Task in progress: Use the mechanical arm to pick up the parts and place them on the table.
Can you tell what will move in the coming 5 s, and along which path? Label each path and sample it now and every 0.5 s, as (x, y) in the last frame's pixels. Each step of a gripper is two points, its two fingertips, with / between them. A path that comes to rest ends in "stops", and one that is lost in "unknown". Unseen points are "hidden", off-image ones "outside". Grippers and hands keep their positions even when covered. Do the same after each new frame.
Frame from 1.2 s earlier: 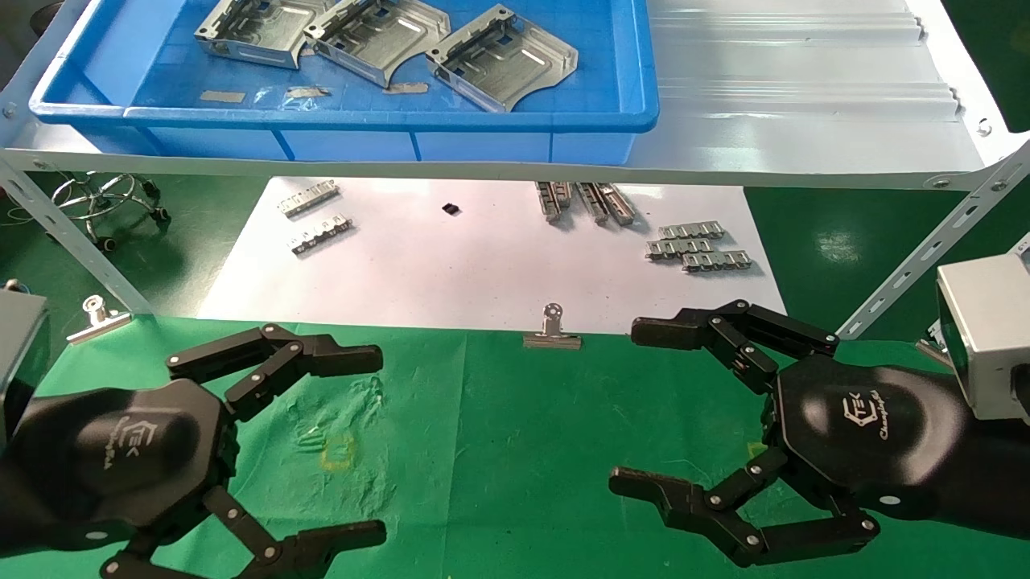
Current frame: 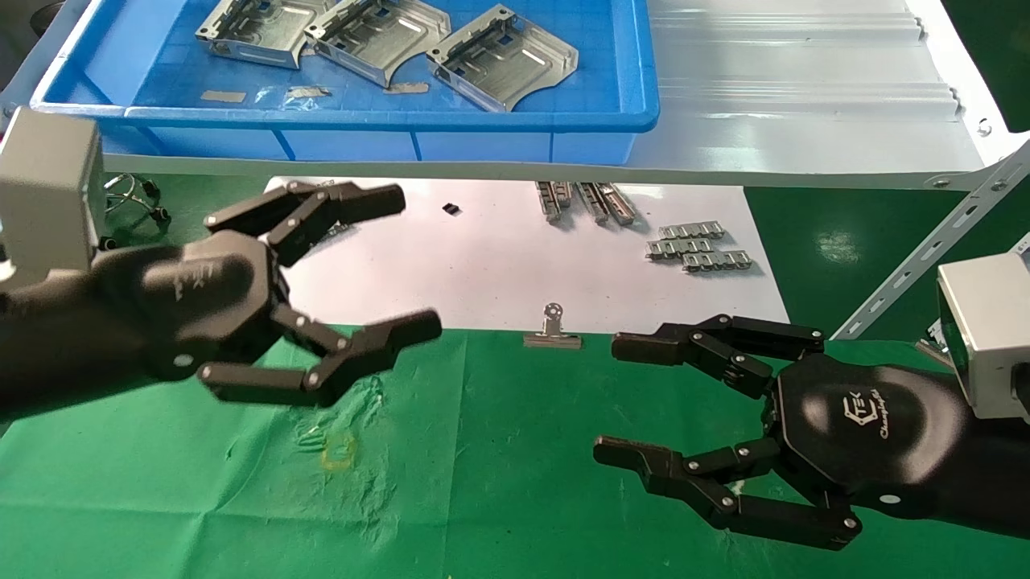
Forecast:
stamped silver metal bracket: (502, 58) (502, 58) (502, 58) (502, 58) (502, 58) (501, 57) (490, 40) (435, 5) (389, 77) (362, 268) (341, 465)
robot's left gripper: (418, 327)/(392, 226) (467, 126)/(423, 56) (500, 77)/(455, 17) (496, 64)/(449, 10) (489, 68)/(449, 25) (471, 63)/(450, 41) (454, 23)/(446, 15) outside (369, 18)/(364, 3) (349, 237)/(349, 222) (336, 446)/(340, 434)
robot's right gripper: (558, 460)/(573, 353) (550, 425)/(556, 378) (550, 406)/(551, 395) stops

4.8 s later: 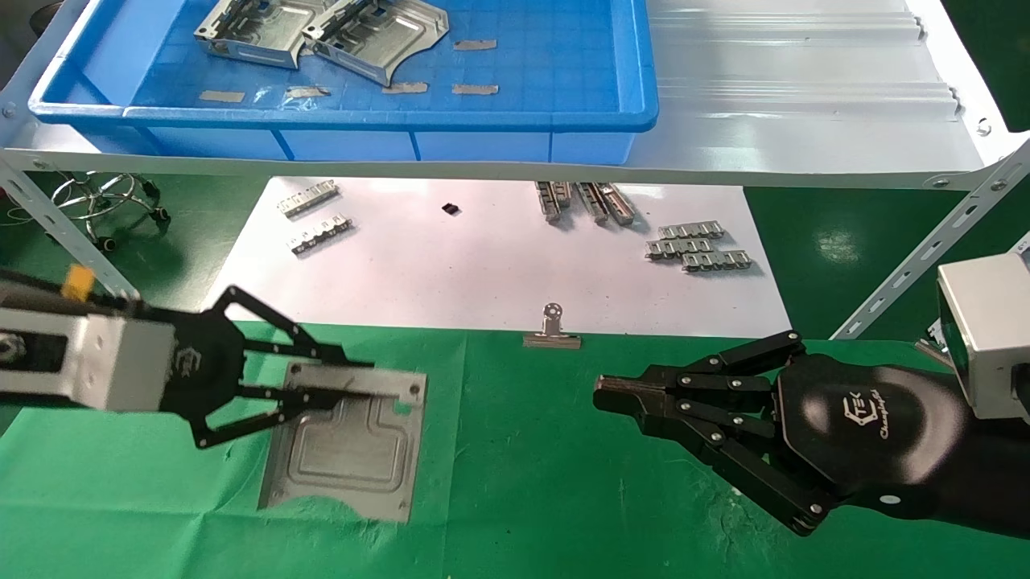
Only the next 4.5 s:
stamped silver metal bracket: (346, 439) (333, 505) (332, 467) (329, 457) stops
robot's left gripper: (344, 388)/(346, 375) (333, 461)/(336, 449) (328, 439)/(331, 429) (329, 425)/(331, 411) (348, 419)/(350, 379) (369, 440)/(367, 365) (373, 458)/(370, 360) (363, 490)/(362, 372) (345, 549)/(352, 402) (344, 551)/(351, 402)
robot's right gripper: (550, 404)/(551, 397) (550, 404)/(551, 397) (550, 404)/(551, 397) (550, 404)/(551, 397) (550, 404)/(551, 397) (549, 414)/(553, 388) (553, 443)/(564, 364) (564, 473)/(580, 345) (570, 482)/(586, 340) (570, 482)/(587, 339)

